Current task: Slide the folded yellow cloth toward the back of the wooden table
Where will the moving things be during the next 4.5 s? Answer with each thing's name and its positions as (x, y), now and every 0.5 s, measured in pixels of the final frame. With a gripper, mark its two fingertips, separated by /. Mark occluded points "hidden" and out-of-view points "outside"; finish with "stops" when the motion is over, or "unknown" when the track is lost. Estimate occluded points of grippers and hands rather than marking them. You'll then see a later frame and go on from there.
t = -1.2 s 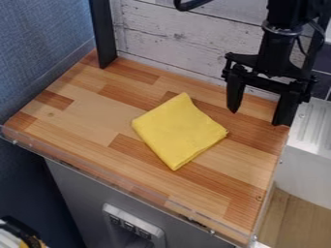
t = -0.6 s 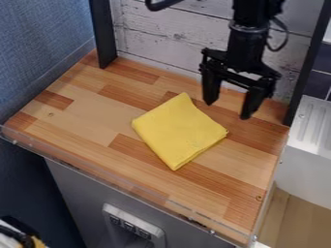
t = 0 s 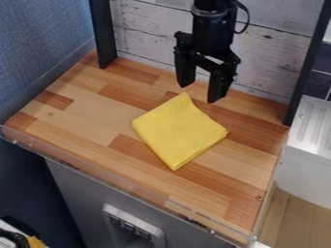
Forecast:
folded yellow cloth: (179, 131) (179, 131) (179, 131) (179, 131) (179, 131) (179, 124) (179, 113) (178, 104) stops
black robot gripper: (185, 86)/(212, 102) (175, 85)/(196, 100) (172, 99)/(179, 106) (173, 116)/(179, 122) (174, 133)/(178, 137) (175, 132)/(179, 135) (176, 119)/(180, 122) (172, 105)/(179, 107) (151, 83)/(168, 88) (129, 60)/(158, 68)

